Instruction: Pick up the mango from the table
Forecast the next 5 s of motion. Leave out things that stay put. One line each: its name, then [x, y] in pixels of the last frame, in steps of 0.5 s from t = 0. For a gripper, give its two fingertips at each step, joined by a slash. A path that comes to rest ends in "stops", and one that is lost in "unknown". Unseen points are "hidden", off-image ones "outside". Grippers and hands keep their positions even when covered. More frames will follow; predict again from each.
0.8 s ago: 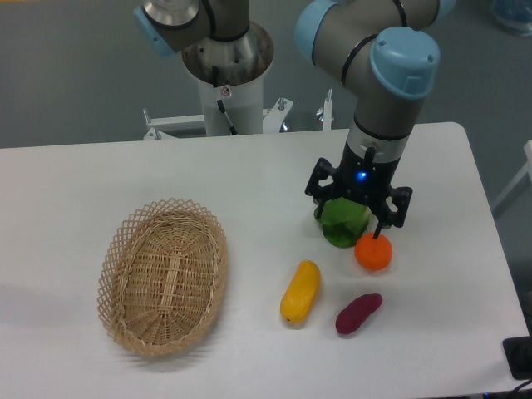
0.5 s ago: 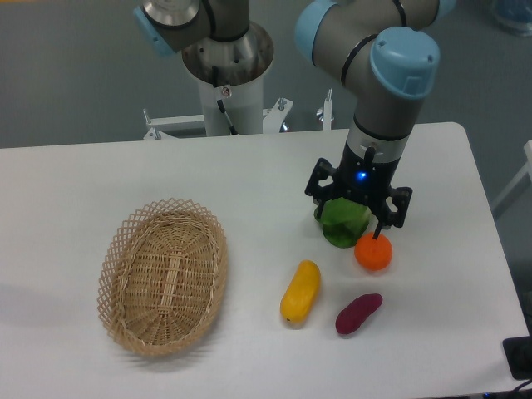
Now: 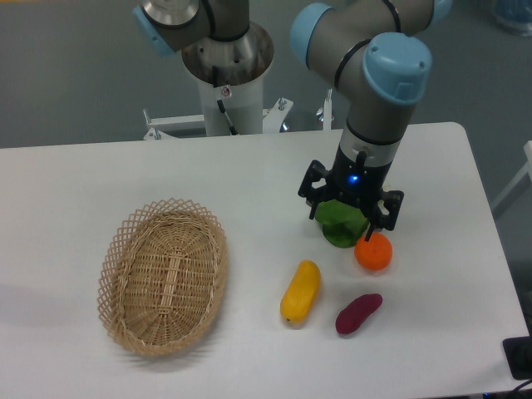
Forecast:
gripper: [359, 235]/[310, 215] [325, 249]/[280, 227] [317, 272]/[275, 250] [318, 295]/[278, 275] [321, 301]/[280, 280] [318, 297]/[278, 277] [316, 294]/[276, 274] [311, 300]/[273, 280] [304, 298]/[280, 286] [306, 299]/[285, 289] [309, 292]/[284, 283]

